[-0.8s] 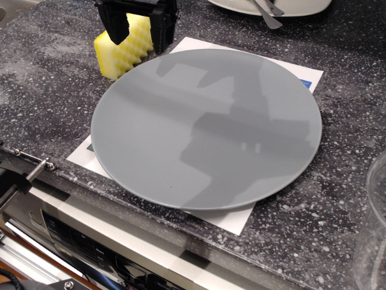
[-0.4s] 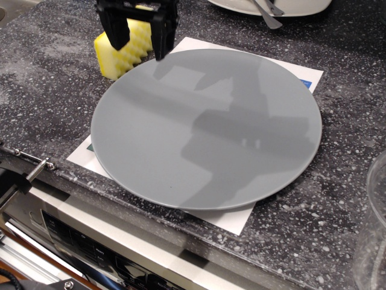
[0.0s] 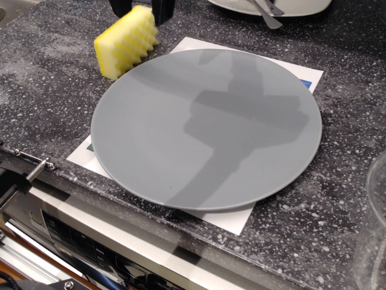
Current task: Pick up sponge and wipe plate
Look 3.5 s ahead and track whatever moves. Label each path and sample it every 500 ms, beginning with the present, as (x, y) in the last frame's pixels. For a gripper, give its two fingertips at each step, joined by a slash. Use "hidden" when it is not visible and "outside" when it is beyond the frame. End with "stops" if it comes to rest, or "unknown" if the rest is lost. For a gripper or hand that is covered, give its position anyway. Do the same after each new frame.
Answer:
yellow sponge: (127, 43) (127, 43) (127, 43) (127, 43) (130, 41) (135, 38) (142, 51) (150, 70)
black gripper: (120, 17)/(159, 25) (111, 11)/(149, 20) (105, 14)/(141, 23) (105, 28)/(138, 38) (113, 31)/(138, 39) (120, 24)/(139, 30) (124, 37)/(144, 44) (134, 59)/(152, 66)

